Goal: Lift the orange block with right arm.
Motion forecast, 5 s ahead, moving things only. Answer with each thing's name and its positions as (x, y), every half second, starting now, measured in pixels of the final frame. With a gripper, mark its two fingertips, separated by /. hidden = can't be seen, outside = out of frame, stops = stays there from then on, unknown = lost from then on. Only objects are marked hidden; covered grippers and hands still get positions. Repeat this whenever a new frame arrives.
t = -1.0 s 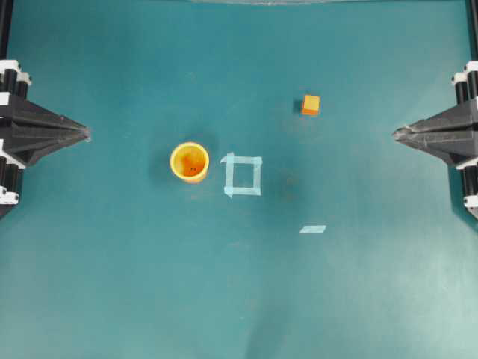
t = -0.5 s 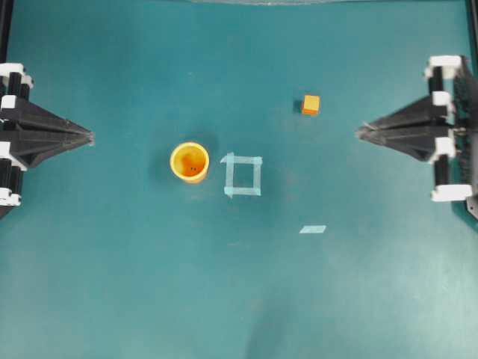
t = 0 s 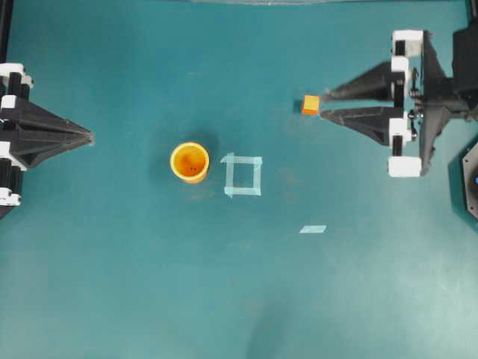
orange block: (311, 105) (311, 105) (311, 105) (311, 105) (311, 105) hidden hidden (311, 105) (312, 102) (315, 97) (317, 90)
robot's right gripper: (324, 132)/(325, 91) (306, 103)/(315, 45) (281, 74)/(302, 27) (278, 75)/(302, 30) (292, 95)/(314, 54) (299, 111)/(321, 73) (301, 118)/(317, 78) (300, 126)/(315, 86) (301, 122)/(316, 84) (302, 116)/(314, 87) (303, 111)/(314, 83)

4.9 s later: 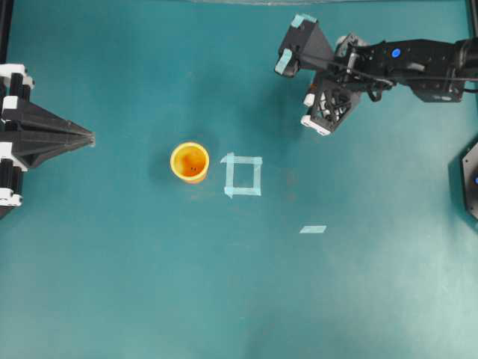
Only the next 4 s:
orange block: (316, 93) (324, 74) hidden hidden hidden hidden hidden hidden hidden
robot's right gripper: (304, 113)/(315, 86) (310, 95)/(323, 66) (320, 75)/(335, 43) (327, 58)/(345, 25) stops

